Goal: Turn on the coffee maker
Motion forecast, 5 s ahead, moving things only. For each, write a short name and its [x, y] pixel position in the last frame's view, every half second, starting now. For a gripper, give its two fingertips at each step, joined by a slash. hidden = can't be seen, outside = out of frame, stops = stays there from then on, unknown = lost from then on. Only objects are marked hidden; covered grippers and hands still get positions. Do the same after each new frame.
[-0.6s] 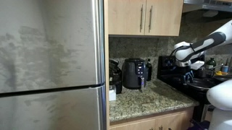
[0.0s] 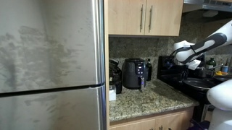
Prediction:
gripper: [185, 79]/[181, 84] [178, 78]/[174, 82] [167, 81]/[162, 83] [162, 80]/[156, 80] [156, 74]/[149, 72] [154, 75]/[147, 72] [151, 75]/[144, 72] [151, 80]/[144, 77] [152, 76]/[145, 73] [150, 75]/[143, 71] [150, 76]/[143, 73]

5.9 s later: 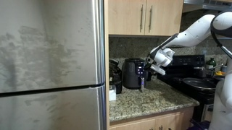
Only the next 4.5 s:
gripper: [150, 77]/[143, 73] [150, 77]/[143, 73] [150, 77]/[143, 73] [150, 78]/[143, 74] [150, 77]/[143, 73] [150, 77]/[143, 73] [150, 75]/[143, 71] [155, 77]/[147, 73] [159, 79]/[150, 76] [157, 79]/[149, 76]

